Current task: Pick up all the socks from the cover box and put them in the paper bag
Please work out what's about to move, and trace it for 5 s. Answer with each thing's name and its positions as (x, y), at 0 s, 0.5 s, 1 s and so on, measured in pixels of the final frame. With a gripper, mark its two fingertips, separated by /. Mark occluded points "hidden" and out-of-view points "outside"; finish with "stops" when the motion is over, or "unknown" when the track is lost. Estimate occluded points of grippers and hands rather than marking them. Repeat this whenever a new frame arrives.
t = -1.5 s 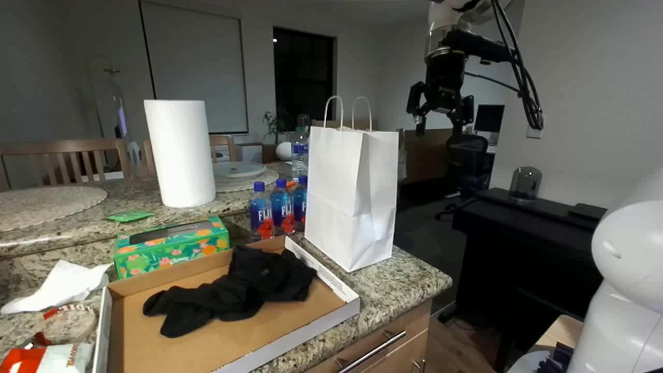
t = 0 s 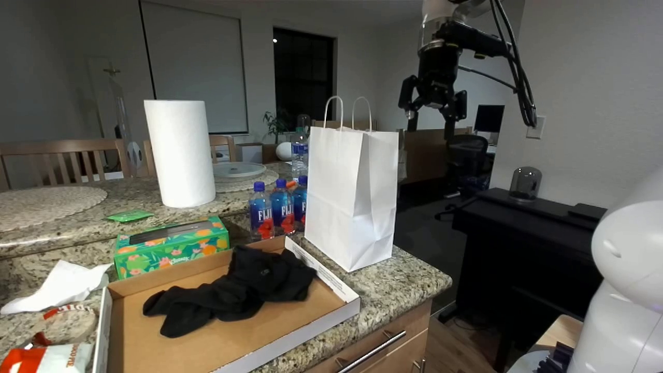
gripper: (448, 139)/(414, 133) (437, 116)/(401, 104) (352, 106)/(305, 90) (297, 149)/(249, 143) (298, 153)/(249, 147) (296, 184)/(248, 183) (274, 232)/(227, 231) (269, 259)/(223, 262) (267, 279)/(221, 288) (256, 288)/(227, 294) (245, 292)/(237, 294)

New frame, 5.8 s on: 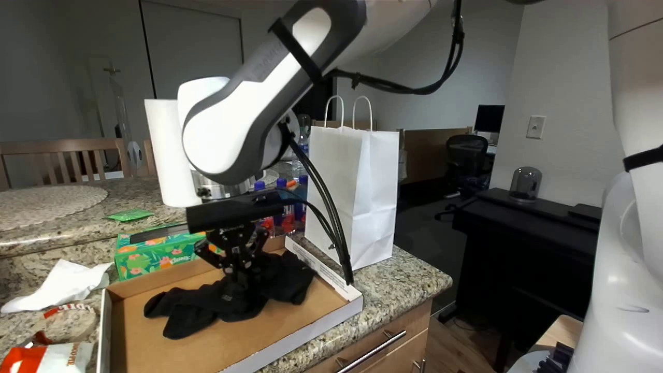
long black sock: (264, 279) (248, 234) (235, 185) (248, 111) (273, 36) (320, 27) (345, 44) (349, 80) (348, 98) (342, 114) hidden
black sock with cuff logo: (289, 285) (284, 297) (280, 309) stops
gripper: (244, 279)/(238, 281) (239, 228)/(233, 229) (239, 158)/(232, 158) (245, 84)/(238, 83) outside outside (347, 13)/(343, 12) (347, 55)/(343, 54) (344, 74)/(340, 73) (345, 94)/(337, 93) (356, 91)/(332, 85)

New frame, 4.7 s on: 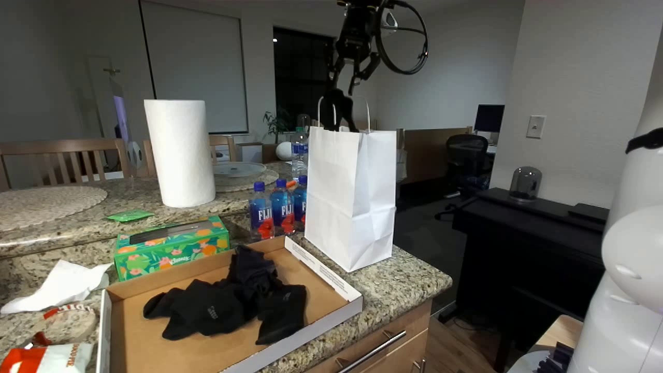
black sock: (190, 311) (190, 311) (190, 311) (190, 311) (190, 311) (190, 311) (190, 311) (192, 312) (193, 313) (182, 312) (186, 255)
black sock with grey logo: (212, 310) (212, 310) (212, 310) (212, 310) (212, 310) (212, 310) (214, 311) (218, 312) (221, 314) (212, 311) (212, 255)
gripper: (349, 95)/(334, 92) (363, 81)/(331, 73) (344, 58)/(301, 44) (292, 126)/(241, 122) (253, 209)/(205, 215) (248, 256)/(200, 267) (247, 284)/(200, 300) (250, 301)/(220, 313) (236, 306)/(226, 310) (219, 303)/(212, 306) (216, 239)/(209, 240)

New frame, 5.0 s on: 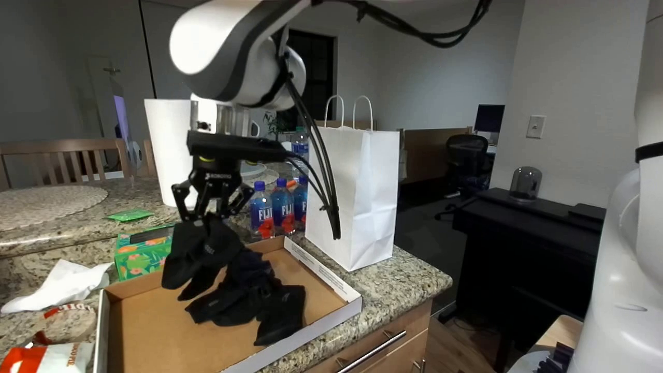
black sock: (186, 255) (217, 160) (262, 58) (310, 38) (333, 66) (332, 93) (330, 112) hidden hidden hidden hidden
black sock with grey logo: (212, 255) (250, 168) (292, 69) (332, 44) (352, 78) (349, 103) (343, 118) (346, 121) (352, 120) (355, 120) (356, 130)
gripper: (216, 239)/(209, 240) (248, 142)/(241, 141) (292, 36)/(285, 34) (339, 10)/(333, 7) (354, 59)/(350, 56) (350, 85)/(346, 83) (350, 100)/(340, 95) (361, 101)/(336, 89) (364, 96)/(333, 80) (353, 99)/(322, 82) (343, 107)/(314, 89)

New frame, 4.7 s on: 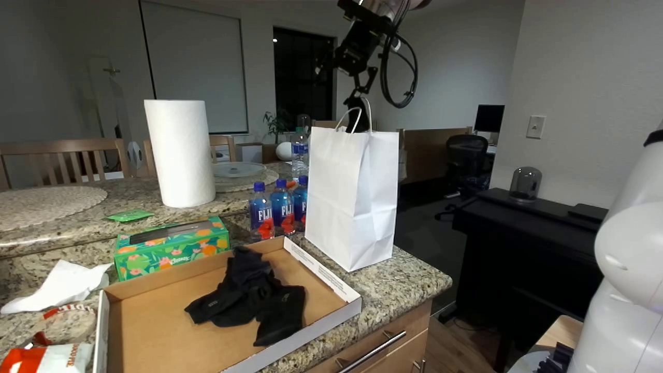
black sock with grey logo: (356, 122) (355, 136) hidden hidden hidden hidden hidden hidden hidden hidden hidden
short black sock: (240, 308) (240, 308) (240, 308) (240, 308) (240, 308) (240, 308) (240, 308) (240, 308) (240, 308) (233, 313) (230, 278)
black sock with cuff logo: (281, 314) (281, 314) (281, 314) (281, 314) (281, 314) (281, 314) (280, 314) (280, 315) (276, 316) (267, 323) (261, 327)
dark navy sock: (236, 285) (236, 285) (236, 285) (236, 285) (236, 285) (236, 285) (236, 285) (236, 287) (234, 288) (227, 293) (223, 294)
gripper: (346, 105)/(316, 88) (344, 103)/(316, 85) (350, 95)/(323, 78) (318, 71)/(283, 49) (271, 139)/(221, 125) (266, 223)/(219, 233) (274, 254)/(232, 268) (280, 288)/(241, 303) (265, 298)/(244, 306) (251, 309)/(247, 310) (239, 274)/(235, 275)

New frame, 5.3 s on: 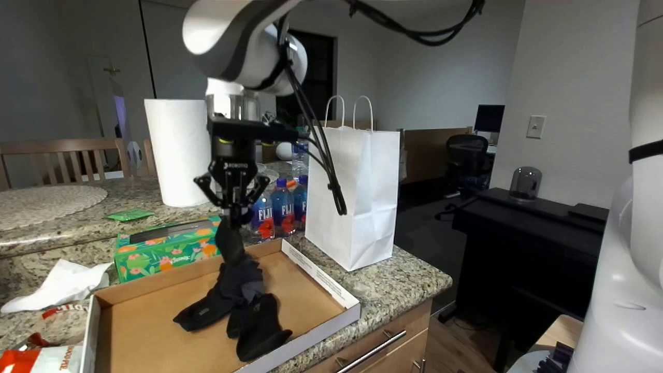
short black sock: (232, 240) (243, 149) (286, 55) (368, 49) (372, 80) (356, 83) (347, 80) hidden hidden hidden hidden
gripper: (237, 230)/(233, 231) (244, 139)/(239, 138) (297, 38)/(293, 37) (373, 42)/(370, 40) (369, 84)/(366, 83) (345, 81)/(342, 80) (346, 82)/(344, 81) (358, 91)/(344, 85) (341, 91)/(308, 78) (311, 138)/(264, 131) (284, 212)/(235, 222)

